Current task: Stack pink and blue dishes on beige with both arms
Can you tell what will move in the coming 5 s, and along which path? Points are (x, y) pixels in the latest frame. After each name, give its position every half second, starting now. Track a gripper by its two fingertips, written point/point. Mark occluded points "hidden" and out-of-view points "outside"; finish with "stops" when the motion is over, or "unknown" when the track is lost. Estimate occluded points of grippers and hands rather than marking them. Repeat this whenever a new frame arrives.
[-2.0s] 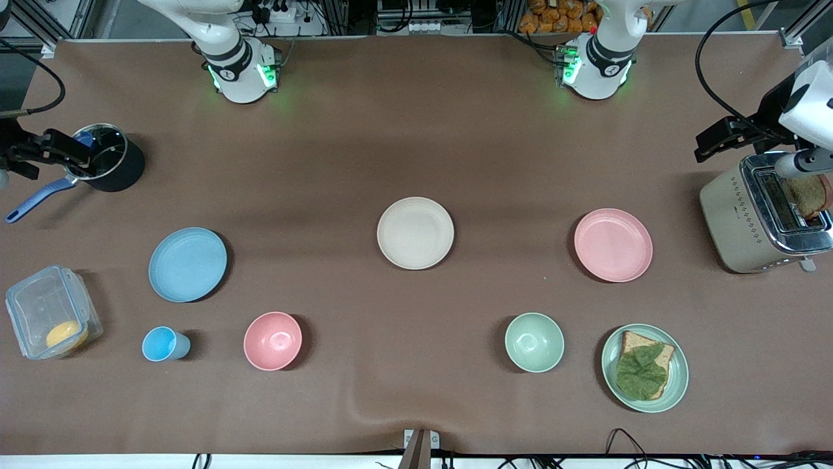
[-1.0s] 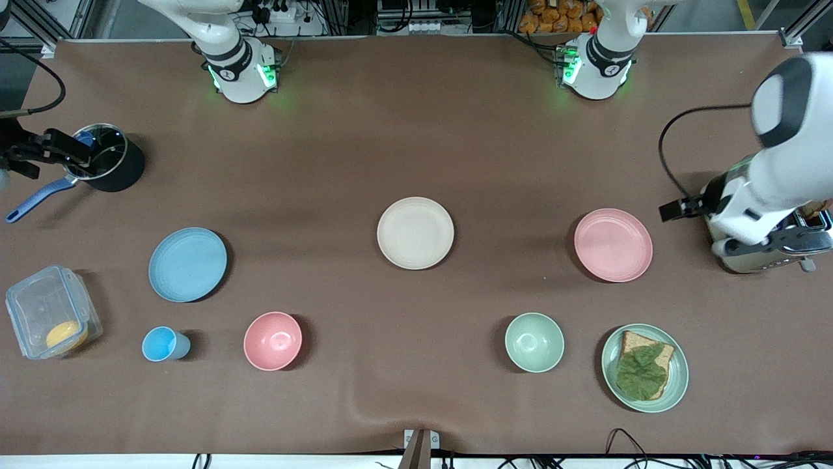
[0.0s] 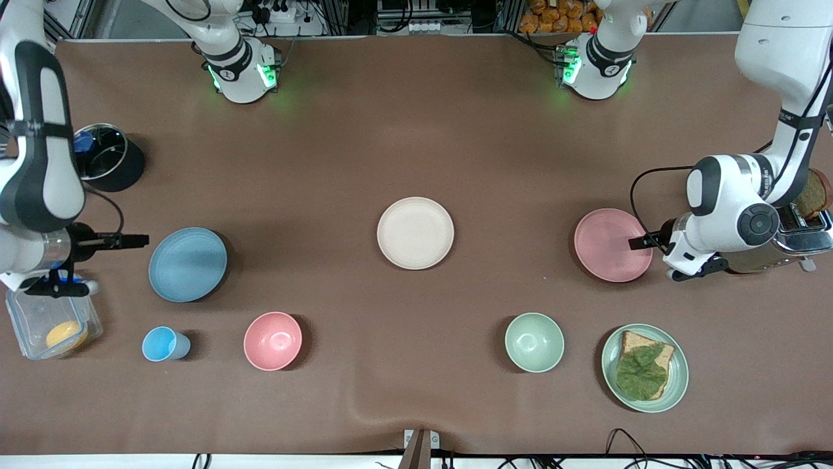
pink plate: (613, 245) (613, 245) (613, 245) (609, 247) (586, 240) (497, 225) (419, 224) (415, 228) stops
blue plate: (187, 264) (187, 264) (187, 264) (188, 264) (191, 264) (193, 264) (192, 254) (233, 246) (274, 239) (315, 234) (356, 230)
robot's left gripper: (633, 244)/(666, 234) (635, 244)/(662, 237) (642, 243)/(652, 240) (646, 242)/(648, 241) (624, 230)/(626, 230) (534, 216)/(536, 216) (450, 211)/(452, 210) (449, 216)/(450, 216) (445, 217)/(447, 217) (439, 219)/(446, 217) (464, 231)/(497, 222)
robot's right gripper: (109, 238)/(146, 239) (110, 262)/(144, 265) (134, 263)/(166, 266) (146, 260)/(176, 263) (159, 260)/(167, 261) (156, 259)/(158, 259) (148, 248)/(150, 248) (184, 239)/(186, 239) (236, 230)/(238, 231) (292, 222)/(294, 222) (320, 214)/(321, 215)

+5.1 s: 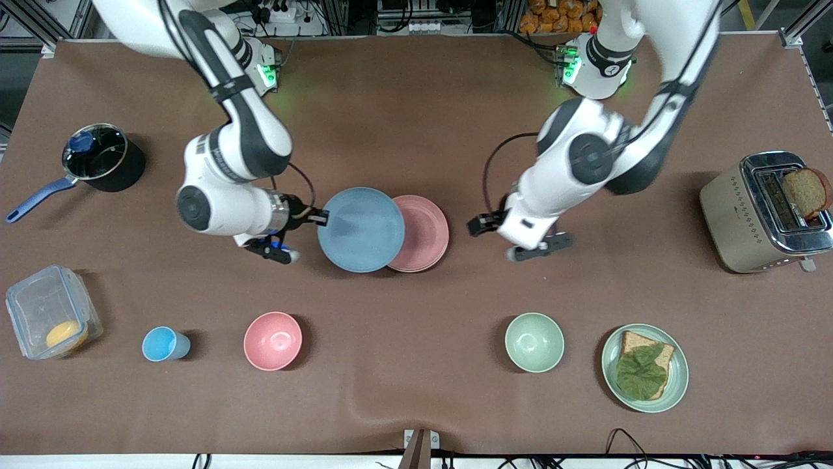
blue plate: (361, 229) (388, 225) (403, 225) (408, 231) stops
robot's left gripper: (476, 232)/(511, 223) (602, 202)/(649, 192) (658, 170)/(713, 166) (692, 160)/(748, 154) (688, 153)/(743, 148) (691, 150)/(745, 144) (690, 146)/(745, 139) (691, 146)/(746, 139) (697, 146)/(751, 139) stops
robot's right gripper: (326, 213)/(327, 214) (360, 206)/(362, 206) (370, 208)/(371, 209) (367, 210)/(375, 213) (286, 212)/(319, 221) (161, 210)/(199, 210) (77, 175)/(126, 169) (61, 172)/(113, 165) (55, 168)/(108, 164) stops

